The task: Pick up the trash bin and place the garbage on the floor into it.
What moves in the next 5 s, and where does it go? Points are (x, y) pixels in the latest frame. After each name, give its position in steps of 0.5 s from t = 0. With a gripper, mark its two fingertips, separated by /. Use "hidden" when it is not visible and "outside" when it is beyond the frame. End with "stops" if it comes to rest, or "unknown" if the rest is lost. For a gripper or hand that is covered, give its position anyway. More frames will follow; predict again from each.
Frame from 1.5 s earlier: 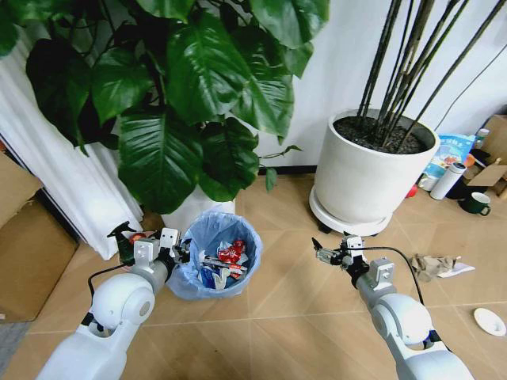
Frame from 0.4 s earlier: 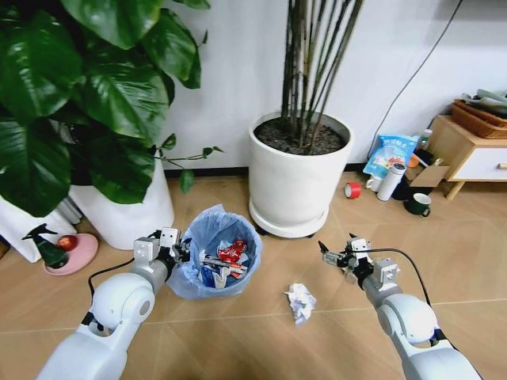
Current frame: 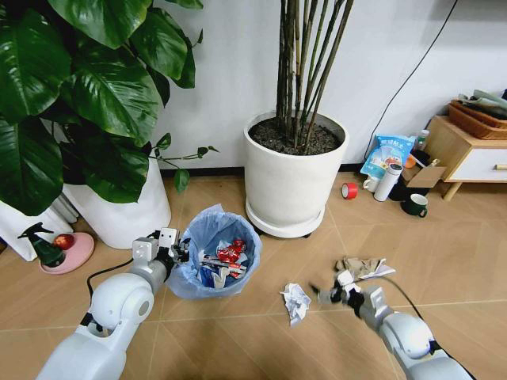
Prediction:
crumpled white paper: (295, 303) (295, 303) (295, 303) (295, 305) (297, 299) (286, 242) (265, 214) (233, 239) (223, 248) (210, 262) (208, 262)
robot's right gripper: (332, 267)/(311, 280) (309, 293)/(292, 310) (301, 293)/(284, 307) (297, 297)/(289, 303) (296, 295)/(296, 295) (296, 226)/(296, 226) (255, 195)/(255, 195) (231, 225)/(226, 229) (231, 225)/(215, 240) (241, 215)/(218, 234) (291, 208)/(266, 220)

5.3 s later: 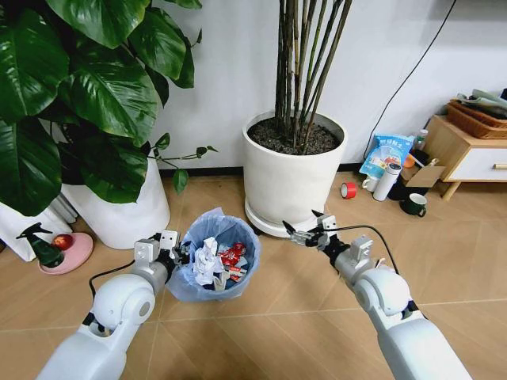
white round cup lid: hidden hidden (368, 326) (345, 327) (345, 327) (345, 327) (344, 326) (344, 325) (345, 320) (347, 318) (345, 299)
crumpled brown and white paper: (361, 268) (355, 269) (334, 270) (314, 270) stops
robot's right gripper: (310, 212)/(285, 222) (326, 219)/(301, 227) (334, 224)/(309, 232) (339, 231)/(315, 239) (377, 268)/(353, 278) (383, 305)/(360, 317) (373, 314)/(351, 324) (368, 314)/(347, 322) (360, 313)/(347, 318) (353, 317)/(351, 317) (351, 299)/(351, 299)

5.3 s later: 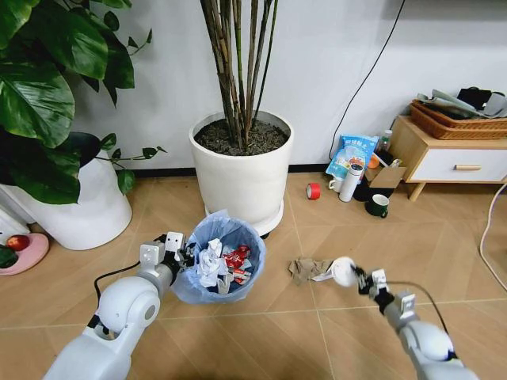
trash bin with blue liner: (219, 259) (224, 254) (229, 249) (230, 247) (227, 247) (224, 246) (228, 246) stops
crumpled white paper: (212, 263) (217, 259) (222, 254) (224, 252) (219, 251) (215, 251) (218, 250) stops
white round cup lid: (345, 272) (302, 245) (260, 219) (247, 238) (240, 257) (236, 256) (239, 256) stops
crumpled brown and white paper: (314, 270) (314, 270) (314, 270) (314, 270) (314, 270) (314, 270) (314, 270) (313, 270) (310, 270) (307, 271) (304, 271)
robot's left gripper: (194, 244)/(194, 244) (198, 241)/(198, 241) (205, 235)/(206, 235) (206, 232)/(206, 232) (204, 233)/(205, 233) (199, 233)/(199, 233) (202, 232)/(203, 232) stops
robot's right gripper: (352, 268)/(352, 268) (321, 203)/(321, 203) (267, 200)/(267, 200) (245, 214)/(238, 221) (268, 200)/(247, 216) (326, 225)/(305, 233) (329, 252)/(314, 266) (323, 257)/(310, 273) (309, 262)/(296, 277) (311, 265)/(298, 276) (304, 270)/(300, 274)

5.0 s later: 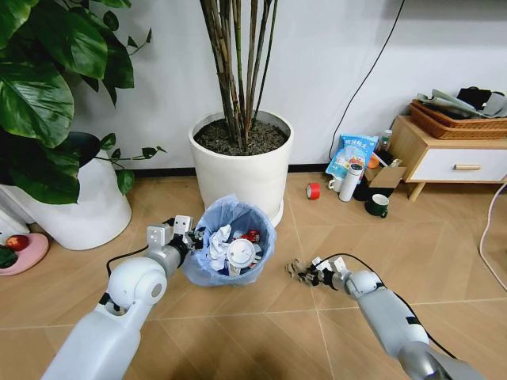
trash bin with blue liner: (230, 242) (230, 242) (229, 245) (228, 247) (227, 248) (226, 247) (226, 245) (223, 245) stops
crumpled brown and white paper: (304, 271) (305, 268) (317, 239) (297, 207) (274, 188) (242, 219) (224, 258) (222, 257) stops
robot's left gripper: (204, 229)/(204, 229) (204, 228)/(204, 228) (203, 231)/(203, 231) (199, 234)/(199, 234) (204, 234)/(204, 234) (203, 233)/(203, 233) (203, 231)/(203, 232) (197, 232)/(197, 232) stops
robot's right gripper: (304, 270)/(300, 274) (302, 269)/(302, 269) (315, 241)/(315, 241) (313, 198)/(313, 198) (259, 189)/(259, 189) (226, 220)/(224, 222) (236, 215)/(222, 231) (282, 187)/(256, 202) (334, 208)/(305, 219) (343, 219)/(312, 229) (341, 221)/(310, 231)

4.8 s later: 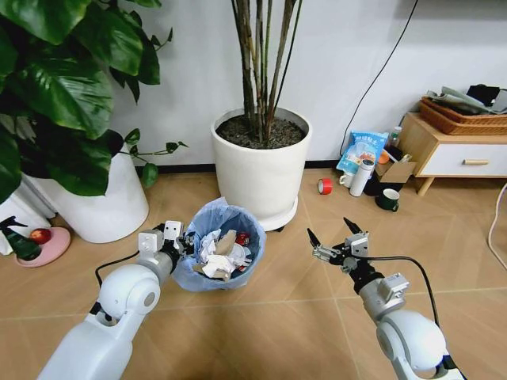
robot's right gripper: (341, 220)/(311, 230) (339, 222)/(308, 233) (336, 224)/(306, 235) (335, 226)/(305, 236) (336, 228)/(306, 238) (333, 229)/(304, 240) stops

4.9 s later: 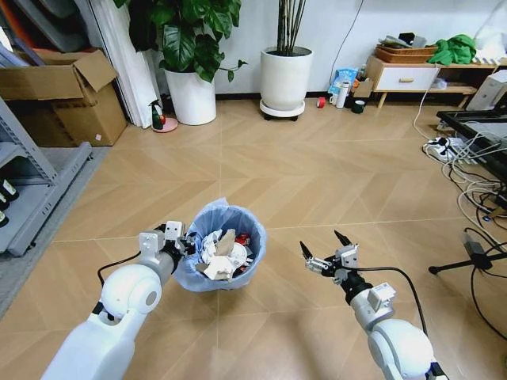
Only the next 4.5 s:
trash bin with blue liner: (219, 247) (219, 247) (219, 247) (216, 246) (197, 248) (173, 264) (168, 269) (162, 274) stops
crumpled white paper: (212, 249) (212, 249) (212, 249) (208, 248) (188, 247) (165, 262) (159, 267) (154, 272) stops
white round cup lid: (235, 254) (235, 254) (234, 254) (231, 252) (212, 248) (188, 261) (183, 266) (178, 270) (175, 272) (175, 272)
crumpled brown and white paper: (220, 259) (220, 259) (220, 259) (218, 258) (202, 256) (180, 267) (174, 269) (169, 272) stops
robot's left gripper: (195, 234)/(195, 234) (195, 234)/(195, 234) (195, 234)/(195, 234) (186, 231)/(186, 231) (171, 240)/(171, 240) (142, 257)/(143, 257) (132, 270)/(132, 270) (132, 270)/(141, 267) (119, 262)/(145, 254) (119, 223)/(151, 214)
robot's right gripper: (332, 233)/(303, 243) (332, 233)/(303, 243) (332, 233)/(303, 243) (337, 231)/(308, 240) (343, 228)/(313, 237) (344, 229)/(314, 237) (343, 230)/(313, 238) (343, 231)/(313, 239) (343, 229)/(313, 238) (358, 223)/(327, 229)

